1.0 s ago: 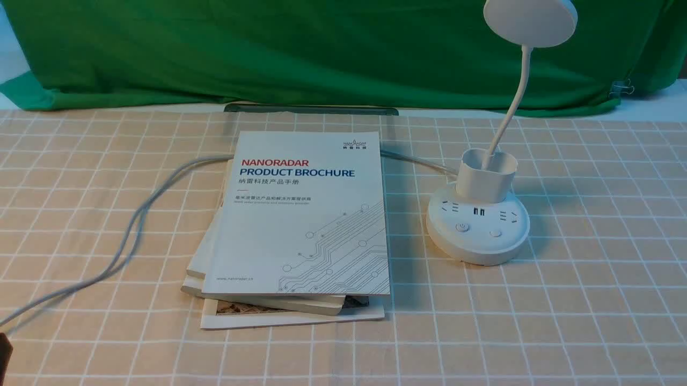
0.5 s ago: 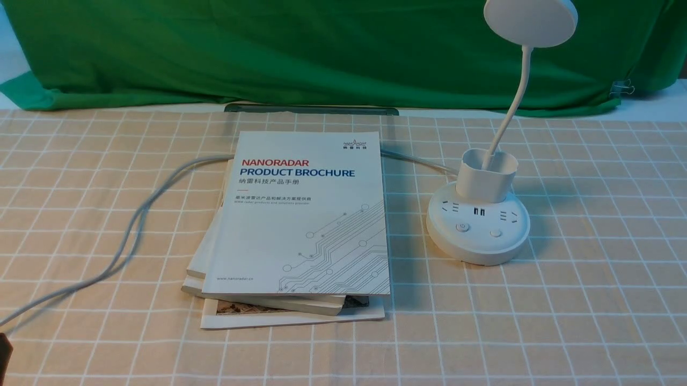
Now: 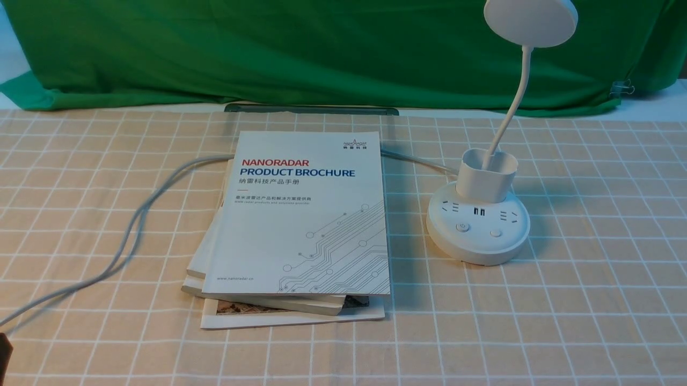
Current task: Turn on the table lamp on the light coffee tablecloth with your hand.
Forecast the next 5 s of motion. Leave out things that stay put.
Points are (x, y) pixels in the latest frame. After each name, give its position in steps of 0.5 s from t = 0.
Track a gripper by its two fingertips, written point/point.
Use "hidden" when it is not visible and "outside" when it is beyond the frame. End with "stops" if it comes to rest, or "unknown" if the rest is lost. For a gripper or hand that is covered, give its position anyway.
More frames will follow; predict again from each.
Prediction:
robot's right gripper: outside outside outside outside outside (583, 182)/(585, 181) (530, 220)/(532, 219) (501, 220)/(503, 219) (495, 231)/(497, 230) (492, 241)/(494, 240) (511, 239)/(513, 238)

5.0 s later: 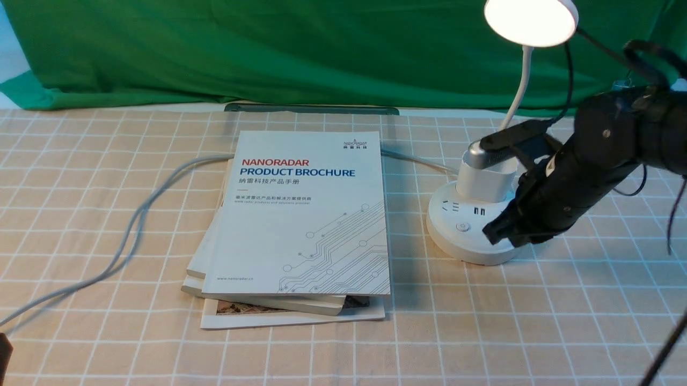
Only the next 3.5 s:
robot's right gripper: (511, 239)/(513, 238) (677, 168)/(682, 166) outside outside outside outside outside outside

